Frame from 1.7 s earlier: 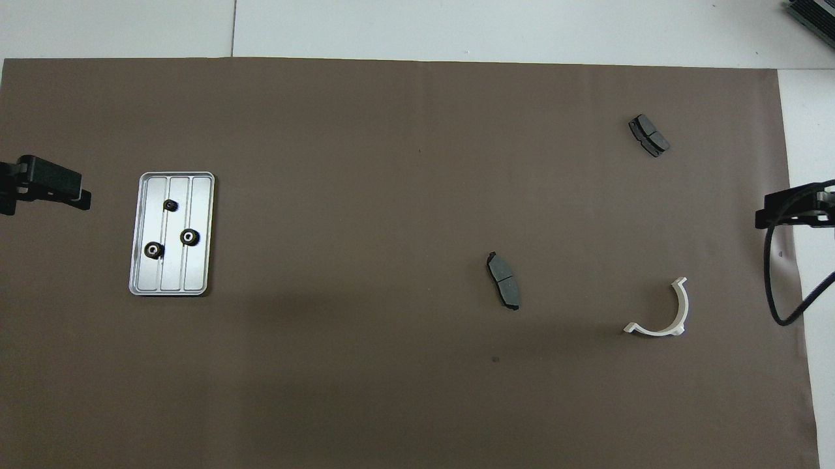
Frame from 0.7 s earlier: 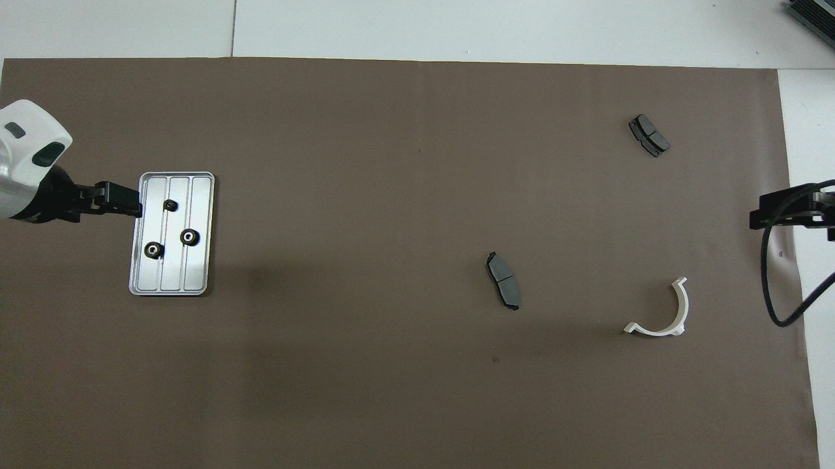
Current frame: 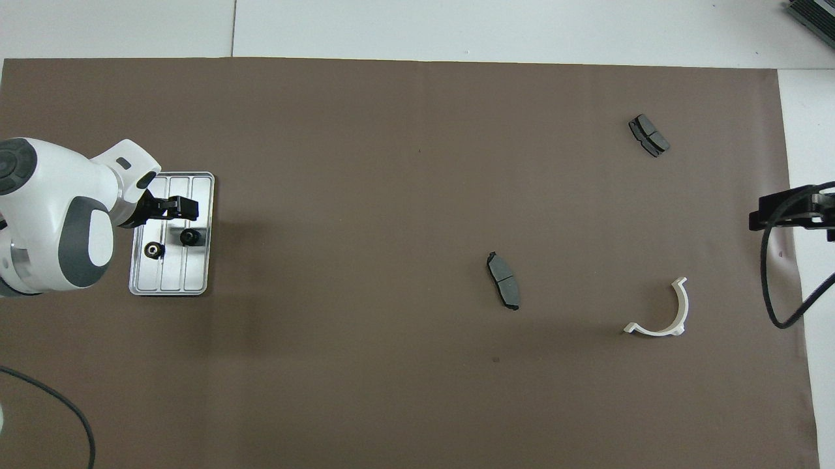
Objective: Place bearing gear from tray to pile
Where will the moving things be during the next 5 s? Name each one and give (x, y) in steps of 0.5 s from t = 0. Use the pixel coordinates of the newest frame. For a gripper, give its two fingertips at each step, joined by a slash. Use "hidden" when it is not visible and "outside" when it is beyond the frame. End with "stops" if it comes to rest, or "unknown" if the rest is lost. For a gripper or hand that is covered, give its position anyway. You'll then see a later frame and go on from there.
robot's left gripper: (190, 211)/(142, 215) (198, 220)/(158, 223) (196, 221)/(168, 223) (199, 229)/(170, 231) (195, 234)/(175, 236) (194, 229)/(176, 230) (243, 195)/(224, 199) (375, 235)/(358, 240) (425, 255)/(408, 260) (442, 248)/(399, 260) (311, 177)/(265, 200)
robot's right gripper: (830, 231)/(757, 221) (830, 231)/(757, 221) (830, 232)/(757, 221) (830, 232)/(757, 222) (828, 233)/(755, 223) (828, 233)/(755, 223) (829, 233)/(756, 223) (806, 222)/(737, 213) (702, 205)/(644, 205) (636, 200)/(584, 200) (556, 215)/(506, 214)

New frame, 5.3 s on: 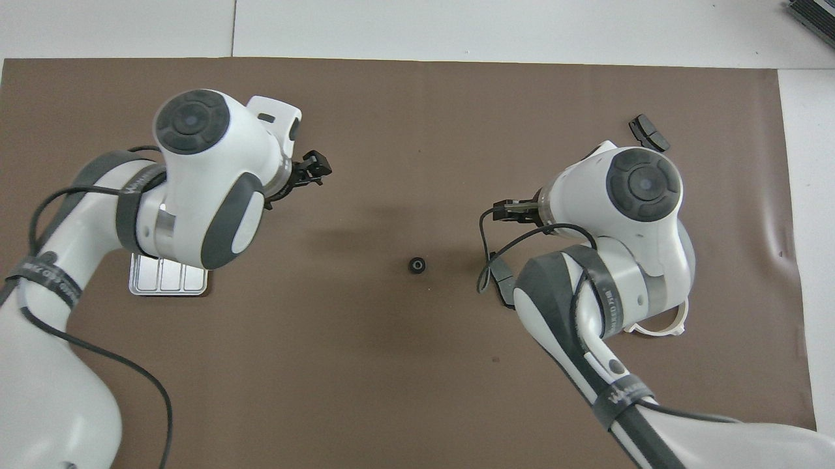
small black bearing gear: hidden (170, 205) (170, 205) (170, 205) (170, 205) (170, 205) hidden hidden hidden hidden (429, 279)
robot's left gripper: (238, 171)/(190, 190) (168, 176)/(120, 188) (179, 182)/(136, 191) (181, 197)/(153, 203) (177, 198)/(163, 201) (172, 191)/(160, 193) (282, 191)/(270, 196) (398, 245)/(386, 249) (432, 269)/(417, 272) (433, 250)/(388, 263) (294, 181)/(247, 203)
robot's right gripper: (489, 238)/(439, 235) (443, 265)/(397, 267) (443, 265)/(398, 268) (440, 269)/(404, 271) (428, 268)/(413, 269) (468, 233)/(451, 231) (599, 195)/(581, 195) (669, 206)/(652, 206) (664, 210)/(647, 209) (672, 197)/(626, 198) (596, 203)/(546, 203)

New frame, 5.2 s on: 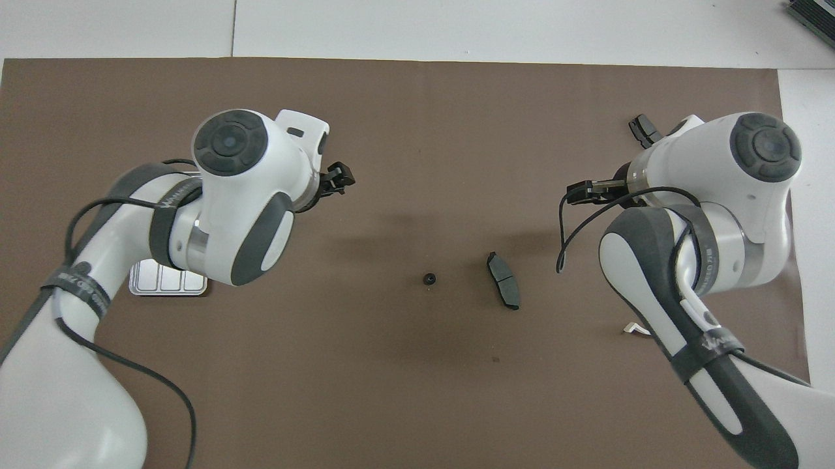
black bearing gear: hidden (154, 250) (154, 250) (154, 250) (154, 250) (154, 250) (152, 246) (146, 228) (165, 218) (189, 215) hidden
robot's left gripper: (244, 184)/(195, 202) (156, 219)/(106, 231) (171, 243)/(127, 259) (169, 244)/(134, 257) (168, 239)/(136, 252) (162, 241)/(141, 250) (159, 240)/(143, 246) (151, 216)/(134, 223) (175, 208)/(158, 215) (302, 220)/(284, 226) (413, 253)/(396, 257)
robot's right gripper: (549, 217)/(498, 219) (462, 263)/(414, 267) (450, 277)/(406, 282) (444, 280)/(417, 284) (438, 276)/(417, 279) (437, 275)/(416, 278) (438, 276)/(418, 278) (436, 278)/(423, 279) (438, 272)/(427, 273) (543, 191)/(530, 190) (588, 164)/(576, 162)

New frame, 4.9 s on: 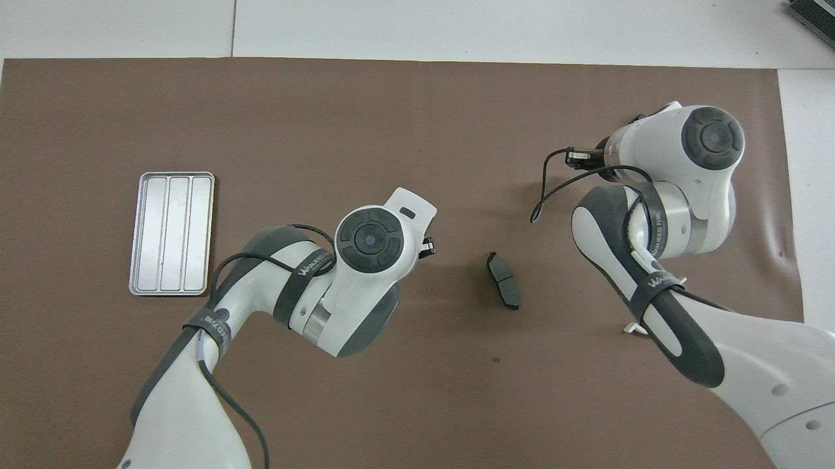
robot's left gripper: (406, 253)/(389, 258) (433, 257)/(411, 261) (418, 211)/(374, 224) (235, 152)/(187, 173) (144, 169)/(90, 179) (104, 202)/(40, 209) (104, 206)/(35, 209) (108, 206)/(34, 206) (106, 194)/(32, 193) (93, 185)/(18, 186) (103, 177)/(29, 177)
robot's right gripper: (589, 165)/(578, 163) (584, 170)/(570, 167) (598, 166)/(552, 161) (542, 192)/(491, 190) (459, 241)/(411, 244) (440, 266)/(396, 271) (446, 264)/(402, 269) (438, 265)/(412, 269) (433, 264)/(417, 266) (509, 226)/(491, 225) (615, 229)/(598, 231)

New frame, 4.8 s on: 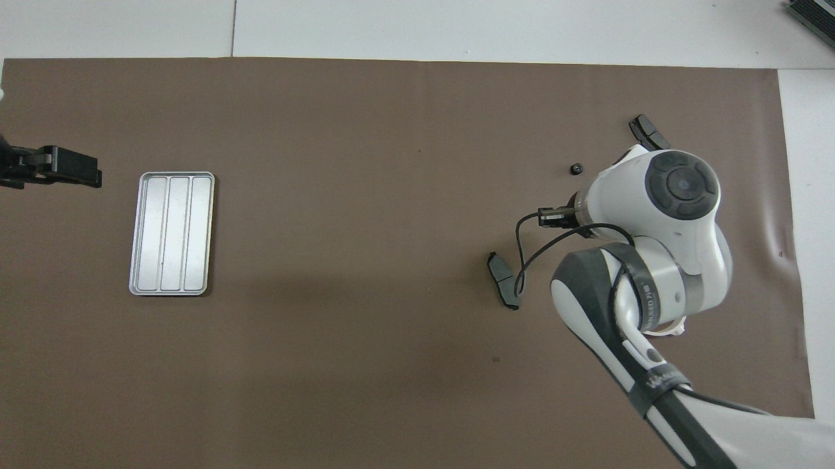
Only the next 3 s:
black bearing gear: hidden (620, 237) (616, 246) (611, 251) stops
robot's right gripper: (574, 220)/(556, 221) (630, 241)/(614, 245) (625, 253)/(601, 257) (647, 216)/(600, 217) (702, 198)/(647, 197) (773, 217)/(706, 209) (819, 227)/(746, 219)

